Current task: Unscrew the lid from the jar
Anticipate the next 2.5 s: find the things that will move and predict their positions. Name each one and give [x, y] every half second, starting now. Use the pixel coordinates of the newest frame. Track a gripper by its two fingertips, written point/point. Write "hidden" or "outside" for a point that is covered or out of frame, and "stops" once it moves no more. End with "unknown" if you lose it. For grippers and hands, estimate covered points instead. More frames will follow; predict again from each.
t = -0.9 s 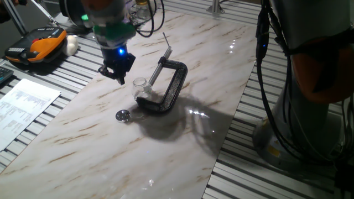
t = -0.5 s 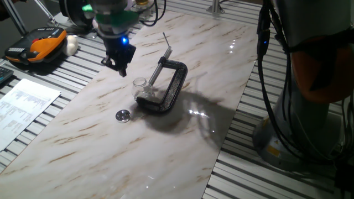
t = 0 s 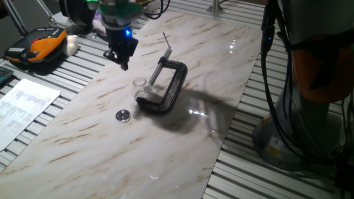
gripper: [124, 68]/[124, 68] [127, 64]/[127, 64] [129, 58]/[129, 58] stops

